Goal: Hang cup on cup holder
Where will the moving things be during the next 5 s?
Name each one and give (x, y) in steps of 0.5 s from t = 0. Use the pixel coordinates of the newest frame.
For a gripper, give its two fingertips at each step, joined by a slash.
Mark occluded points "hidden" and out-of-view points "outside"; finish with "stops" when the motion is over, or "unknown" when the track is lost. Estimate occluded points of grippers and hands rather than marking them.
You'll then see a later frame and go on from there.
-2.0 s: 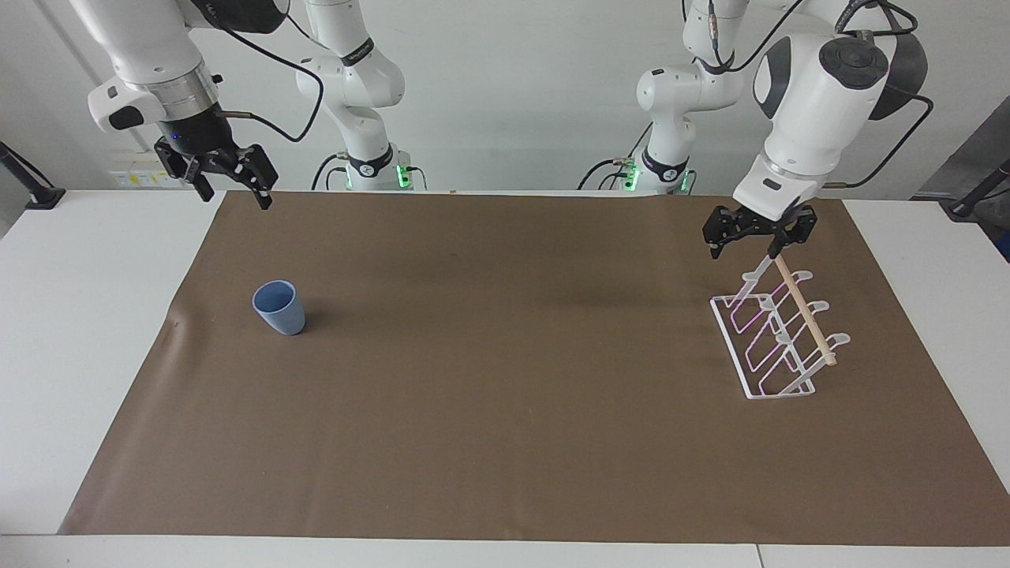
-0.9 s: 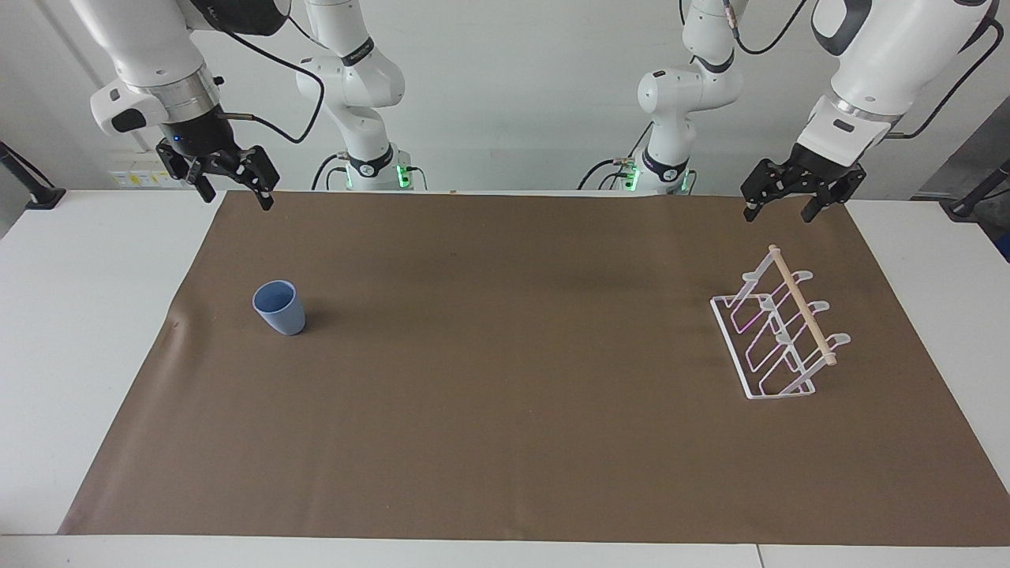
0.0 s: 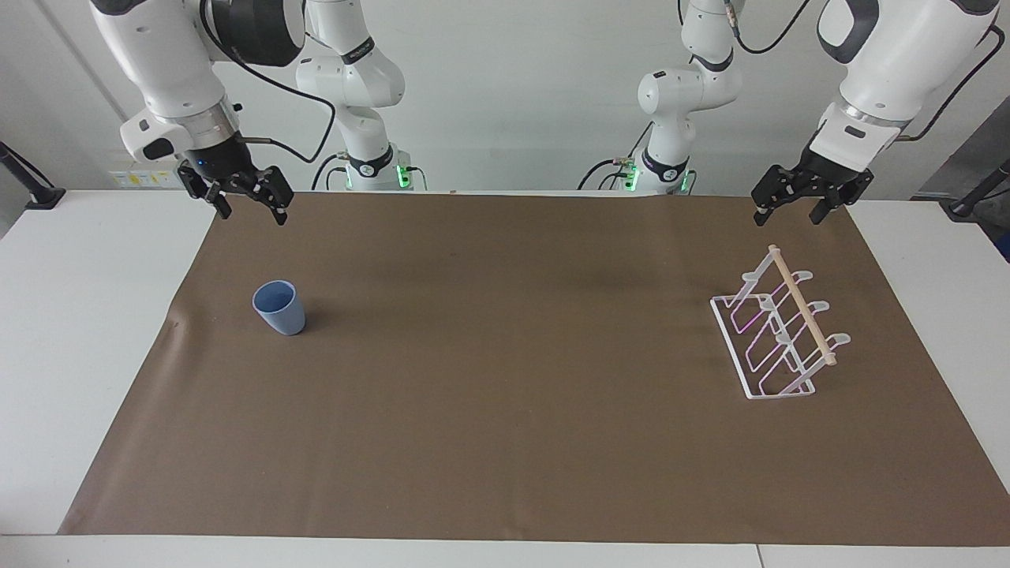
blue cup: (279, 308) (279, 308) (279, 308) (279, 308) (284, 308) (290, 309) (324, 309) (407, 296) (488, 264) (555, 218) (626, 169)
robot's left gripper: (762, 222)/(814, 220) (757, 224)/(808, 222) (753, 223)/(804, 221) (753, 224)/(804, 222) (752, 224)/(803, 222) (751, 225)/(802, 223) (752, 226)/(802, 223) (742, 234)/(777, 221) (712, 229)/(728, 213) (702, 231)/(695, 203) (693, 231)/(680, 197)
robot's right gripper: (228, 214)/(281, 220) (260, 253)/(309, 257) (272, 282)/(318, 285) (281, 299)/(325, 301) (297, 302)/(320, 303) (306, 302)/(309, 302) (320, 301)/(323, 301) (416, 286)/(419, 285) (493, 253)/(495, 252) (556, 193)/(558, 191) (624, 150)/(626, 147)

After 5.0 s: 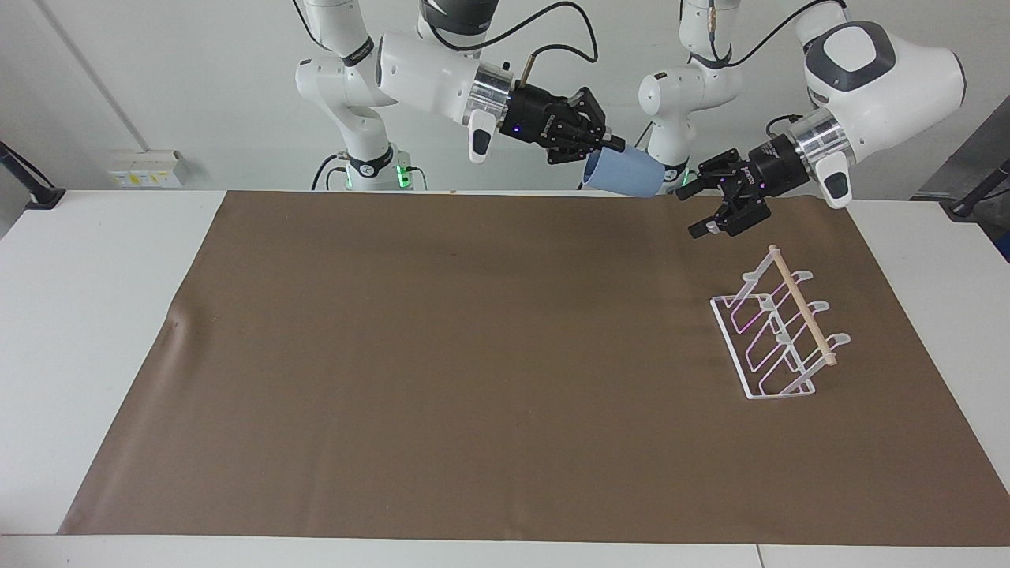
blue cup: (625, 170) (648, 149) (653, 144) (653, 144) (653, 144) (653, 144) (652, 145) (651, 144) (654, 148) (675, 160) (711, 176)
robot's left gripper: (694, 233)/(681, 199) (702, 210)/(690, 175) (698, 188)/(689, 153) (688, 162)/(682, 129) (680, 160)/(676, 128) (673, 158)/(670, 127) (669, 161)/(665, 136) (668, 162)/(665, 138) (666, 163)/(664, 140) (681, 174)/(681, 153) (721, 188)/(728, 169)
robot's right gripper: (621, 152)/(623, 149) (646, 127)/(647, 125) (651, 122)/(653, 120) (651, 122)/(653, 119) (651, 122)/(653, 119) (651, 123)/(652, 121) (650, 124)/(652, 122) (650, 125)/(652, 122) (635, 137)/(656, 108) (625, 144)/(654, 106) (590, 180)/(630, 136)

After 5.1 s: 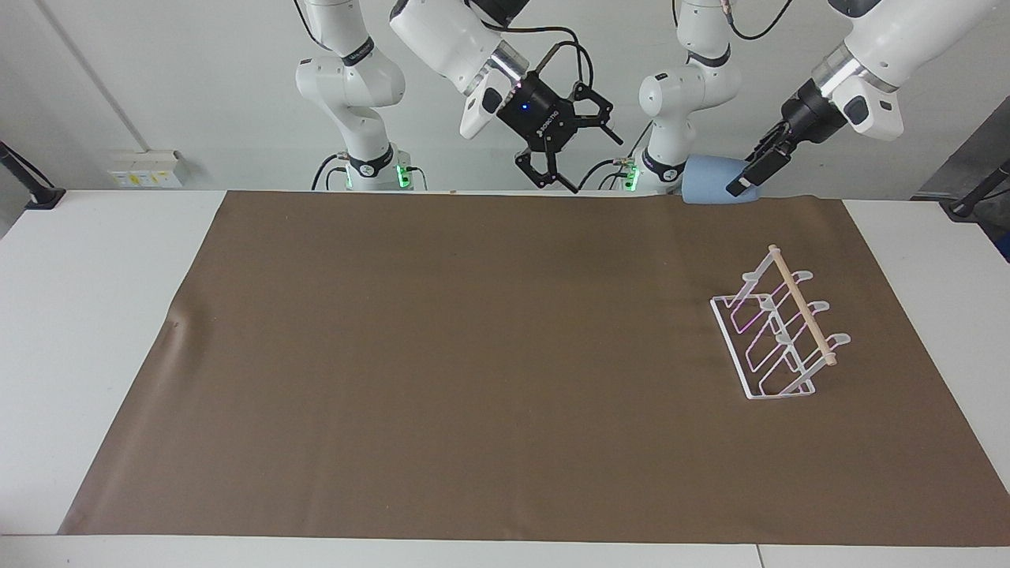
blue cup: (720, 180) (771, 195) (805, 236) (815, 278) (814, 307) (806, 320) (798, 326) (789, 331) (776, 341) (765, 349) (765, 349)
robot's left gripper: (733, 191)/(742, 173) (780, 203)/(798, 187) (811, 242)/(836, 227) (816, 281)/(846, 269) (814, 311)/(846, 300) (802, 325)/(834, 313) (798, 330)/(830, 319) (786, 335)/(817, 325) (772, 335)/(813, 321) (789, 308)/(838, 294) (767, 264)/(823, 258)
robot's right gripper: (579, 189)/(620, 146) (514, 226)/(553, 188) (420, 218)/(465, 187) (298, 222)/(353, 205) (244, 218)/(303, 210) (204, 224)/(264, 221) (210, 218)/(268, 223) (215, 199)/(272, 202) (220, 192)/(277, 195) stops

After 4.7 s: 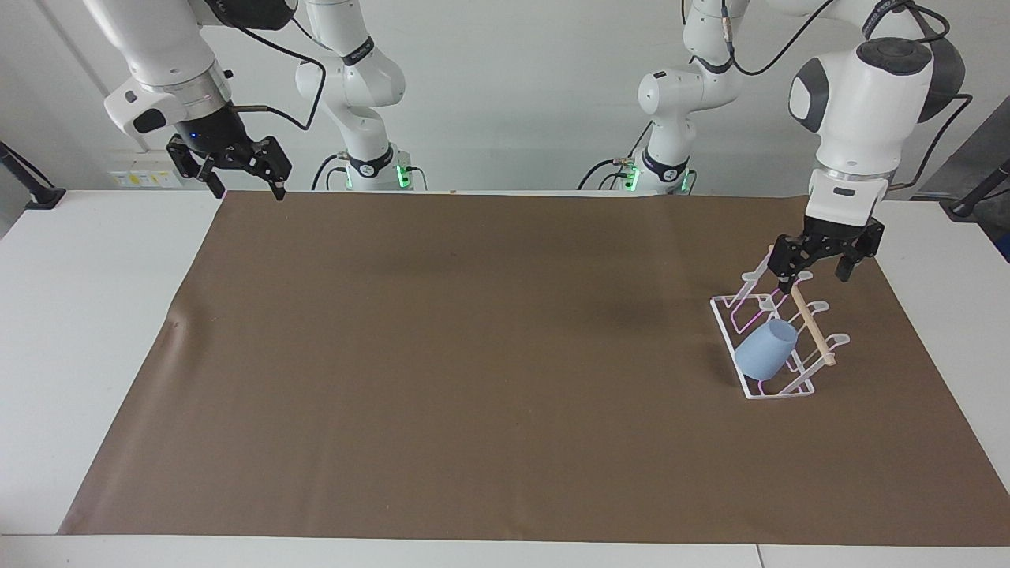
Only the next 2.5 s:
robot's left gripper: (788, 291)/(841, 278) (740, 257)/(796, 255) (721, 251)/(777, 252) (766, 227)/(824, 226) stops

